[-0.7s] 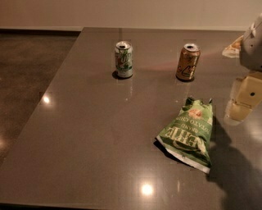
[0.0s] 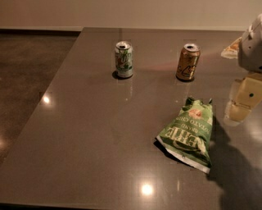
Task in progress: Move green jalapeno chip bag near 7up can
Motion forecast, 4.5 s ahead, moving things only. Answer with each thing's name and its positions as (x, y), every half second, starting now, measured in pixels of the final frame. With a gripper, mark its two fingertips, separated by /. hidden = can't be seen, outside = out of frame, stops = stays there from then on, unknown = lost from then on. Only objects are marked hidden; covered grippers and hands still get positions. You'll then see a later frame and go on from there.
green jalapeno chip bag: (190, 135) (190, 135) (190, 135) (189, 134) (186, 134) (183, 133) (169, 120) (150, 103) (140, 92) (137, 86)
robot gripper: (223, 55)/(230, 123) (213, 66)/(223, 131) (203, 76)/(217, 138) (195, 85)/(211, 141) (191, 92)/(204, 134) (187, 98)/(198, 127) (174, 92)/(182, 112) (155, 78)/(161, 96) (147, 70)/(151, 86) (144, 66)/(147, 81)

